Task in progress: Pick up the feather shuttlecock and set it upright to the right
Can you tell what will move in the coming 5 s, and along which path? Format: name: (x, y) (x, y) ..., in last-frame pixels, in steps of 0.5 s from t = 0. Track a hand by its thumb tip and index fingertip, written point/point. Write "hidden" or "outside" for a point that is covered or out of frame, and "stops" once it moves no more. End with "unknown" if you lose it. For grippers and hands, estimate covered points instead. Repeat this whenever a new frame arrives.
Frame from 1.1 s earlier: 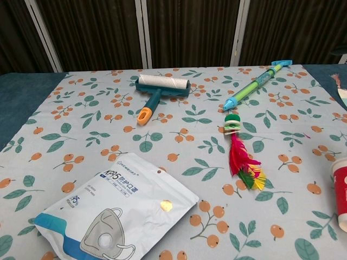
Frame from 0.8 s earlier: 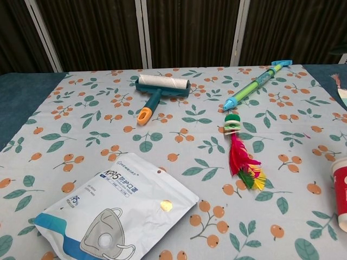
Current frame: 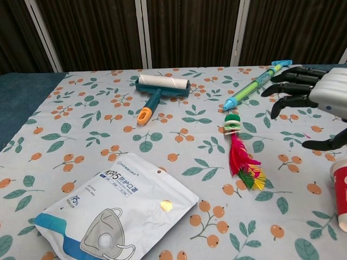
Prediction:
colorful feather shuttlecock: (242, 153) (242, 153) (242, 153) (242, 153) (242, 153) (242, 153) (242, 153) (242, 153) (242, 154) (244, 139) (254, 117)
five-fingered robot hand: (304, 145)/(273, 117) (270, 165)/(246, 142) (268, 167)/(249, 148) (267, 169)/(253, 153) (265, 170)/(256, 157) (261, 167)/(258, 159) (258, 168)/(254, 160) (256, 167)/(253, 161) (253, 166)/(252, 162) (255, 140)/(252, 136) (267, 100)/(264, 95)

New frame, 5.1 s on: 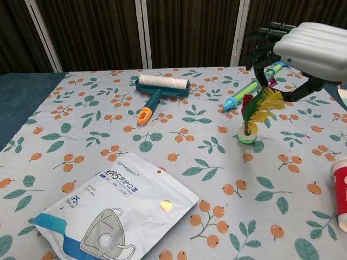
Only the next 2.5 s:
colorful feather shuttlecock: (257, 112) (270, 103) (279, 96) (285, 96) (290, 101) (299, 107)
five-fingered robot hand: (270, 91)/(266, 86) (281, 78)/(279, 74) (293, 76)/(290, 72) (300, 77)/(298, 72) (314, 76)/(306, 63) (342, 62)/(317, 28)

